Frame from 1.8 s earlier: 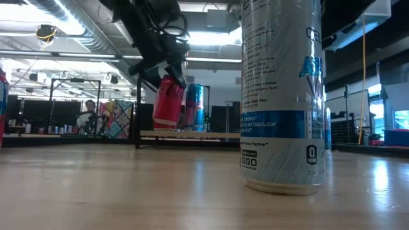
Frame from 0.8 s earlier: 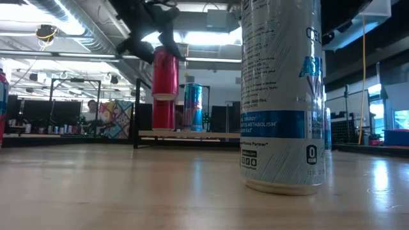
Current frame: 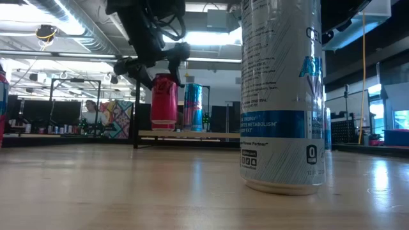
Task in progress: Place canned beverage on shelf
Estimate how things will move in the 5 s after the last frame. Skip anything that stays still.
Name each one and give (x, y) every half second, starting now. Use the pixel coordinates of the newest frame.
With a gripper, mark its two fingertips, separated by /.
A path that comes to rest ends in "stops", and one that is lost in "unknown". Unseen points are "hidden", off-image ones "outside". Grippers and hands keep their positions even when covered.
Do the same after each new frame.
red Coca-Cola can: (164, 98) (160, 105) (159, 105) (157, 106) (157, 107) (159, 107) (159, 107) (156, 107) (153, 107) stops
robot's left gripper: (156, 89)/(176, 84) (151, 94)/(171, 91) (149, 94)/(171, 91) (148, 95)/(171, 93) (150, 92)/(173, 90) (165, 62)/(183, 47) (183, 80)/(204, 68) (169, 96)/(192, 91) (168, 94)/(190, 89) (194, 20)/outside (101, 29)/outside
robot's right gripper: (296, 43)/(291, 55) (297, 43)/(291, 55) (298, 42)/(292, 55) (298, 43)/(292, 55) (300, 42)/(292, 55) (298, 40)/(291, 54) (297, 39)/(291, 54) (297, 40)/(292, 55) (298, 40)/(292, 55) (295, 15)/(285, 40) outside

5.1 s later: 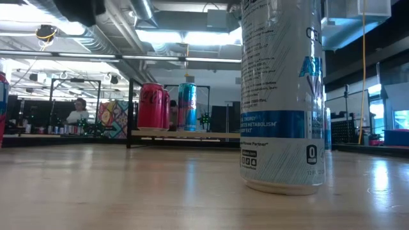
white Celsius can: (282, 86) (282, 86) (279, 83) (266, 68) (244, 58) (251, 78) (258, 99) (261, 106) stops
robot's left gripper: (91, 24)/outside (59, 4)/outside (50, 1)/outside outside outside outside outside outside outside (110, 2)/outside (114, 9)/outside
robot's right gripper: outside outside outside/(260, 42) outside/(242, 21) (239, 41)/(246, 48) (251, 82)/(259, 86) (253, 91)/(263, 93) (249, 77)/(264, 82) (292, 64)/(304, 64) (309, 91)/(323, 89) (310, 111)/(324, 108)

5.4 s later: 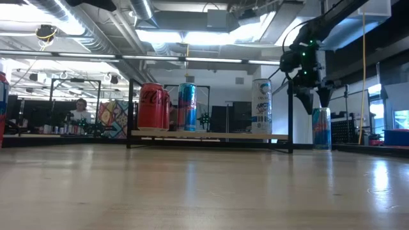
blue Red Bull can: (321, 129) (320, 129) (312, 118) hidden hidden hidden hidden hidden (175, 8) (180, 46) (186, 84)
robot's left gripper: (114, 9)/outside (115, 9)/outside (115, 9)/outside (114, 6)/outside outside outside outside outside outside outside outside
robot's right gripper: (311, 114)/(324, 111) (310, 118)/(323, 116) (308, 107)/(316, 106) (305, 61)/(312, 65) (315, 17)/(319, 29) outside outside outside outside (197, 35)/(204, 43) (182, 66)/(189, 69)

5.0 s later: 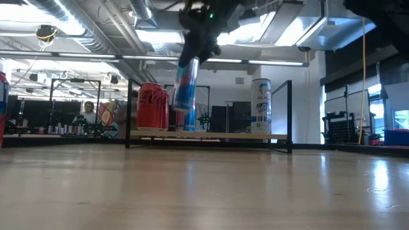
blue Red Bull can: (186, 84) (183, 93) (180, 103) stops
robot's left gripper: outside outside outside outside outside (13, 41)/(24, 22) outside/(9, 31) outside outside outside outside
robot's right gripper: (182, 66)/(189, 69) (179, 84)/(186, 86) (175, 84)/(187, 85) (176, 39)/(186, 48) outside/(196, 7) (216, 17)/(227, 37) (208, 2)/(222, 27) outside/(222, 22) outside/(223, 22) stops

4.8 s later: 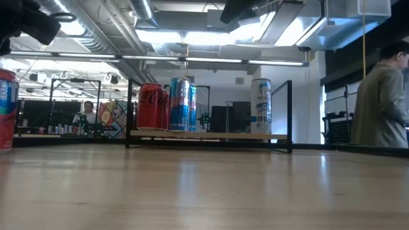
red strawberry Fanta can: (0, 111) (19, 103) (106, 75) (194, 94) (197, 102) (200, 110) (200, 113) (199, 113) (198, 113) (200, 114) (198, 108)
robot's left gripper: outside outside (100, 57)/(96, 36) (187, 86)/(196, 71) (187, 91)/(199, 64) (140, 4)/outside (62, 17)/outside (56, 16)/outside (54, 16)/outside (55, 18)/outside (54, 21)/outside
robot's right gripper: outside/(223, 22) outside/(238, 19) outside/(295, 27) (357, 58)/(335, 73) (355, 53)/(328, 69) outside/(260, 29) (192, 42)/(200, 68) (184, 76)/(194, 94) (184, 76)/(193, 94) (186, 84)/(197, 100) (181, 81)/(192, 99)

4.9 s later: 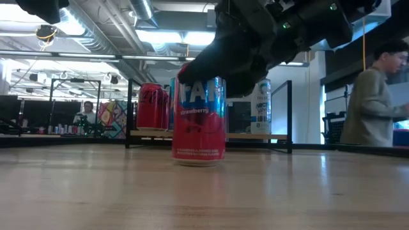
red strawberry Fanta can: (199, 114) (191, 84) (212, 70) (215, 96) (214, 110) stops
robot's left gripper: (54, 20)/outside (42, 14)/outside (61, 5)/outside (77, 10)/outside (83, 13)/outside (81, 13)/outside (74, 1)/outside outside outside outside outside
robot's right gripper: (181, 81)/(192, 99) (176, 54)/(186, 71) (198, 51)/(208, 61) (204, 83)/(213, 87) (203, 99)/(212, 101) (204, 100)/(217, 100) (202, 29)/(211, 42) outside/(200, 23) outside/(143, 38) (104, 18)/(130, 58) (105, 26)/(132, 63)

